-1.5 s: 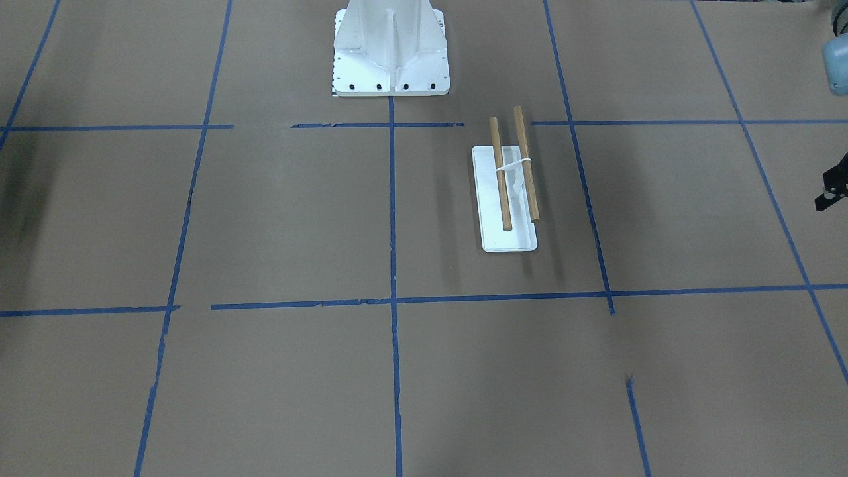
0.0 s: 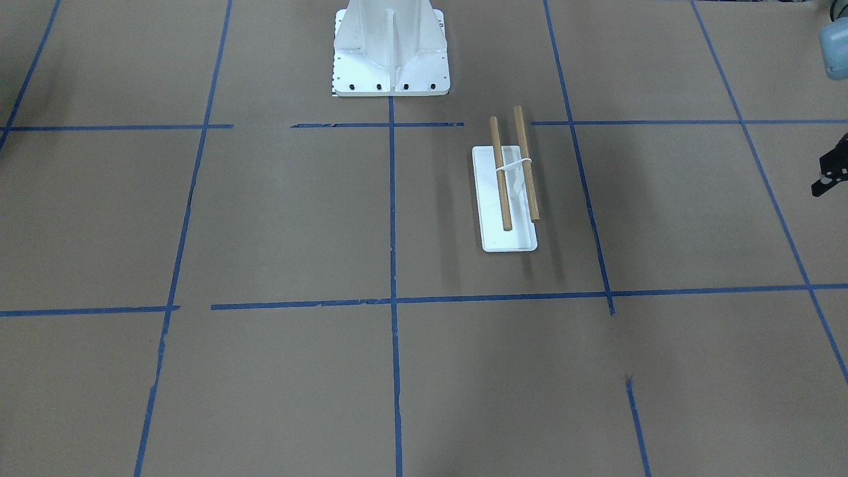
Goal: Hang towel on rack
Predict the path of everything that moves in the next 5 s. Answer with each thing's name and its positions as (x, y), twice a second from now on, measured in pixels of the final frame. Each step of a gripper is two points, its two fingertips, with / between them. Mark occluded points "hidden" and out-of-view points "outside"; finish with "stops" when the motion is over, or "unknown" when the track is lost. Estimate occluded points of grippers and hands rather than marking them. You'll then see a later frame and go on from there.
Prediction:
purple towel: hidden hidden hidden hidden hidden (3, 303) (106, 286) (226, 266) (339, 248) (390, 222) (400, 208)
robot's left gripper: outside/(816, 194) outside/(816, 194) outside/(816, 194) outside/(815, 194) outside/(814, 196) (840, 233)/(781, 224) (747, 256)/(692, 248) (624, 247)/(577, 240) (521, 225)/(480, 234) (476, 219)/(443, 235) (445, 204)/(418, 217)
robot's right gripper: outside outside outside outside outside outside (35, 225)/(34, 225) (219, 201)/(218, 201) (347, 181)/(345, 182) (386, 154)/(384, 154) (392, 146)/(390, 147)

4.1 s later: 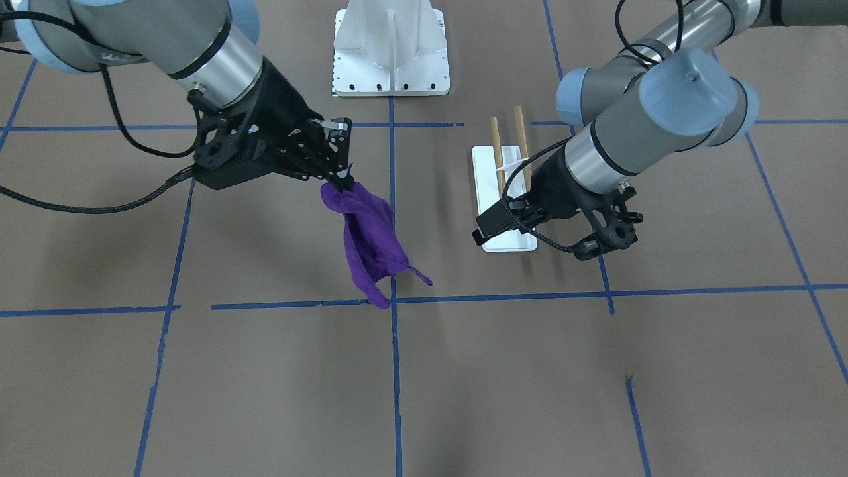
purple towel: (370, 242) (397, 214) (400, 206) (404, 214) (421, 248) (460, 210) (486, 197) (508, 191) (502, 194) stops
robot's left gripper: (508, 226)/(469, 238) (465, 214)/(434, 231) (441, 202)/(416, 214) (425, 206)/(424, 206) (429, 192)/(428, 193) (472, 141)/(471, 140) (571, 157)/(571, 156) (610, 181)/(610, 181) (630, 202)/(617, 199) (696, 221)/(656, 208) (821, 245)/(770, 230)
robot's right gripper: (364, 173)/(362, 174) (390, 150)/(388, 151) (392, 144)/(390, 145) (389, 141)/(387, 141) (368, 129)/(344, 138) (329, 135)/(278, 152) (303, 159)/(252, 173) (295, 164)/(243, 177) (274, 174)/(223, 185) (176, 209)/(124, 212) outside

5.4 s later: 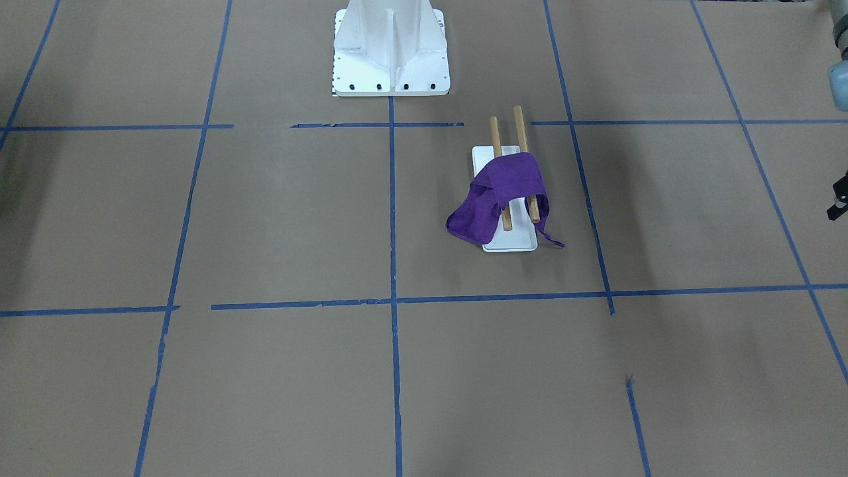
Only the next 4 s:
robot's left gripper: outside/(830, 221) outside/(828, 207) outside outside outside outside outside outside outside

